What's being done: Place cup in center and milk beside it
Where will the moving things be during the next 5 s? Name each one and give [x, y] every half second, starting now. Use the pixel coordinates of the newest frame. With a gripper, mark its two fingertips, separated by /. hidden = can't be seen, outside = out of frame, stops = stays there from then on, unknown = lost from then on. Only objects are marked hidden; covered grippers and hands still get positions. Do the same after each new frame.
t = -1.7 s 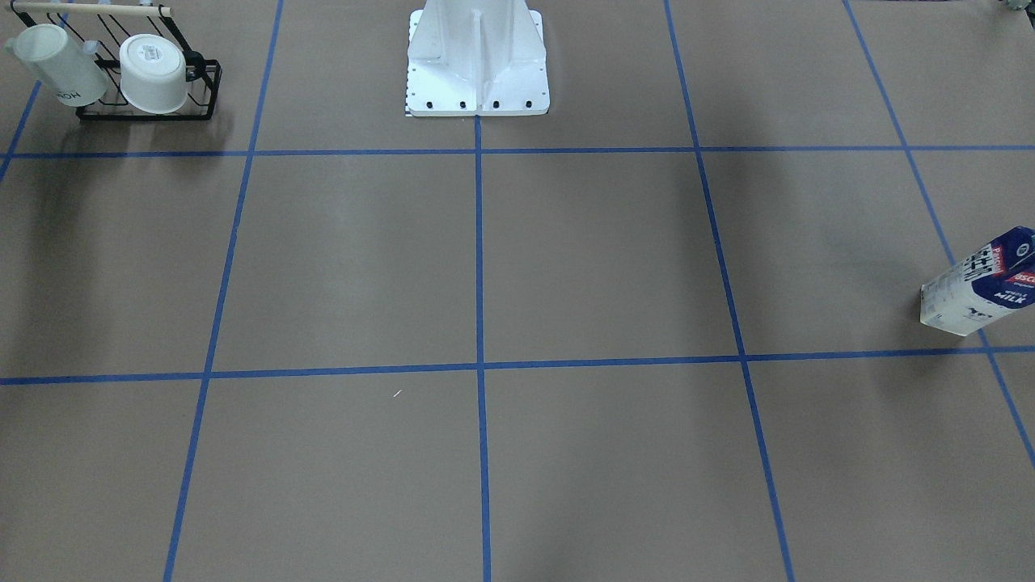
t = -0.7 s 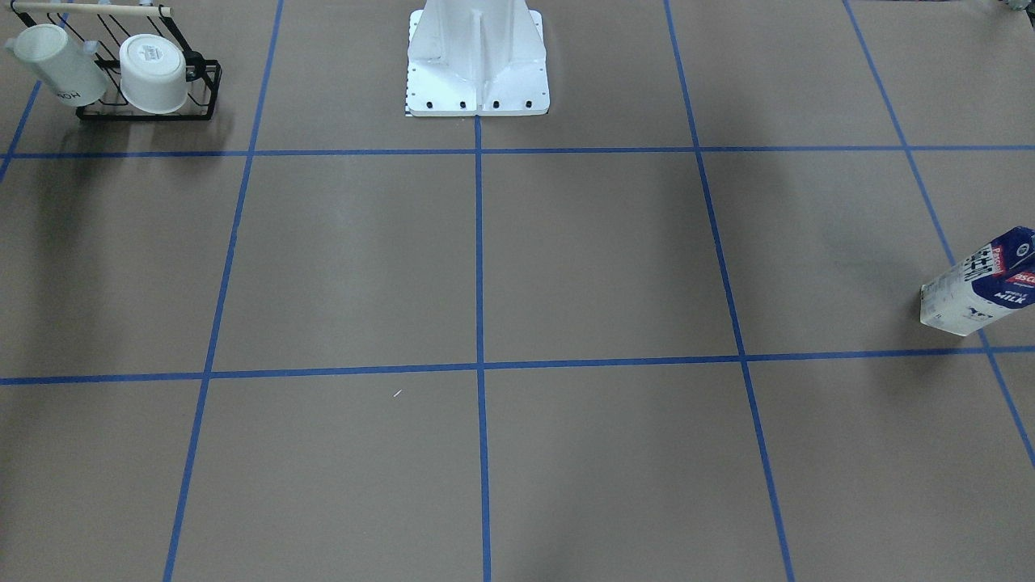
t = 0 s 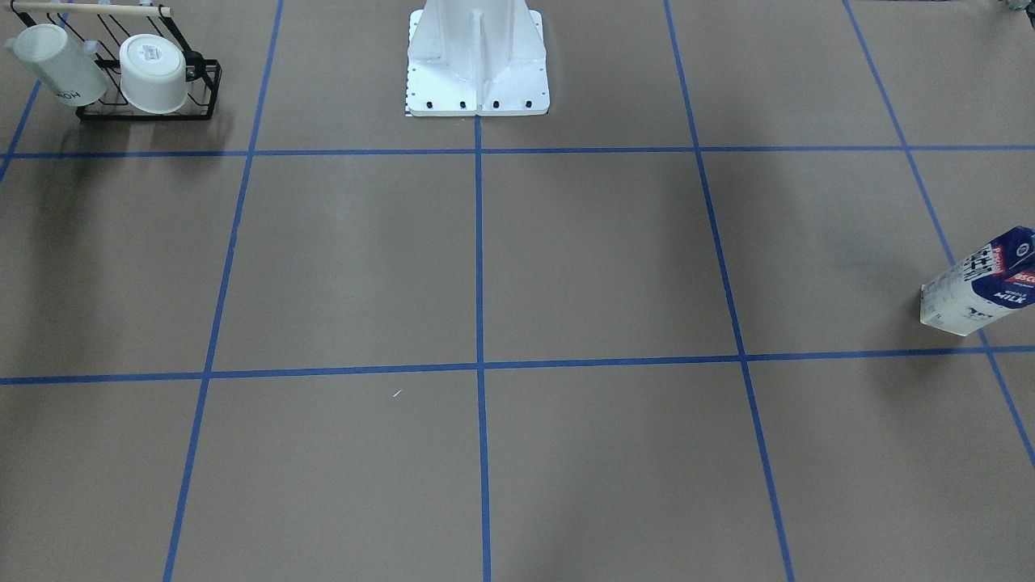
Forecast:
white mug: hidden hidden hidden hidden hidden hidden hidden hidden hidden [377, 307] [425, 281]
robot's right gripper: outside outside outside outside outside outside outside [109, 338]/[106, 340] [301, 325]/[298, 326] [443, 280]/[440, 280] [516, 251]/[513, 251]

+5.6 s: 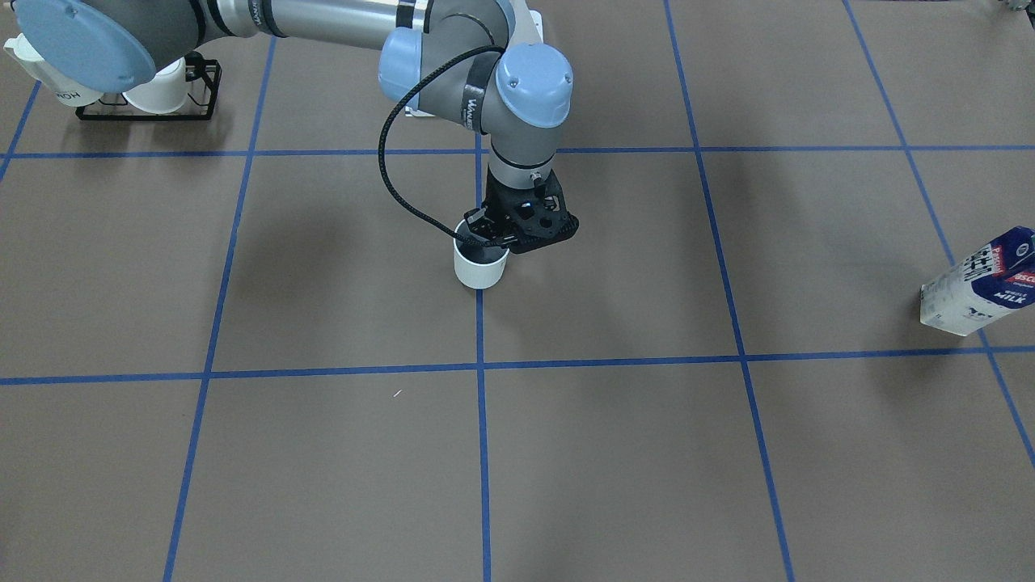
robot's left gripper: outside outside outside outside outside outside outside outside outside outside/[1025, 243] outside/[997, 249]
robot's right gripper: [508, 239]/[505, 240] [522, 238]/[497, 246] [529, 251]/[468, 273] [326, 345]/[249, 378] [15, 355]/outside outside outside outside stops

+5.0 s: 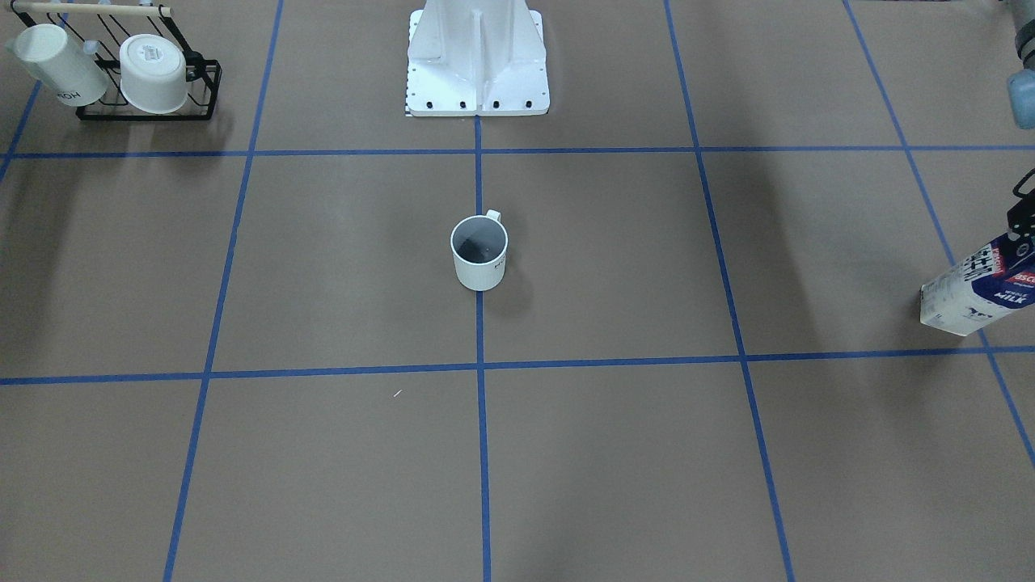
blue and white milk carton: [985, 283] [984, 285] [981, 286] [926, 282] [871, 277] [816, 273] [684, 265] [580, 254] [565, 245] [551, 237] [540, 232]
robot's left gripper: outside/[997, 249] [1033, 272]/[1002, 259] [1032, 275]/[1002, 262] [1026, 274]/[995, 262] [982, 260]/[952, 251] [856, 254]/[823, 249] [680, 237]/[648, 237] [602, 233]/[571, 233] [573, 219]/[543, 218] [563, 216]/[533, 214] [560, 220]/[530, 217]

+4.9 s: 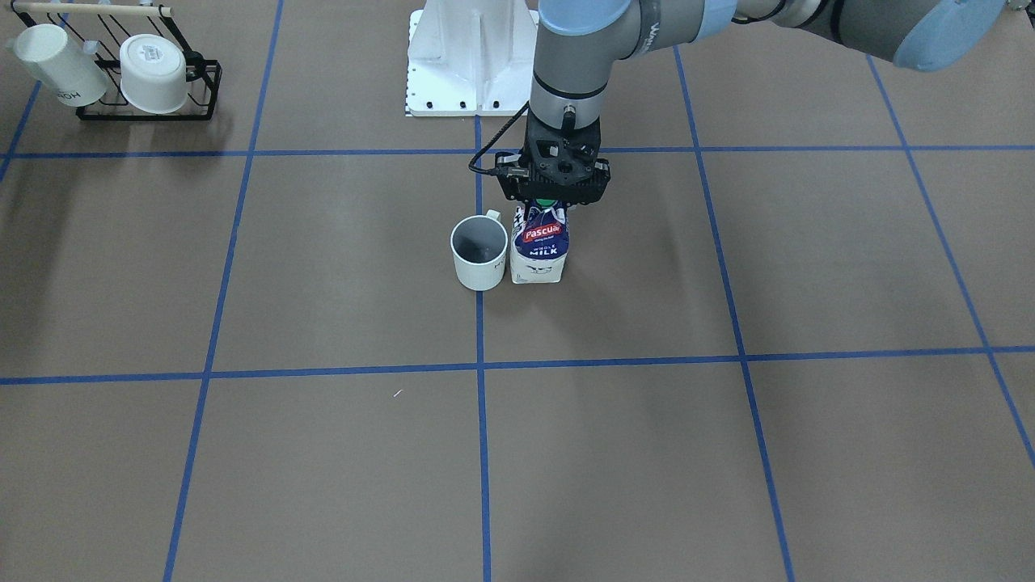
robot's left gripper: [559, 217]/[529, 215] [581, 225]/[520, 220] [611, 217]/[544, 210] [809, 238]/[735, 222] [981, 254]/[906, 246] outside outside stops

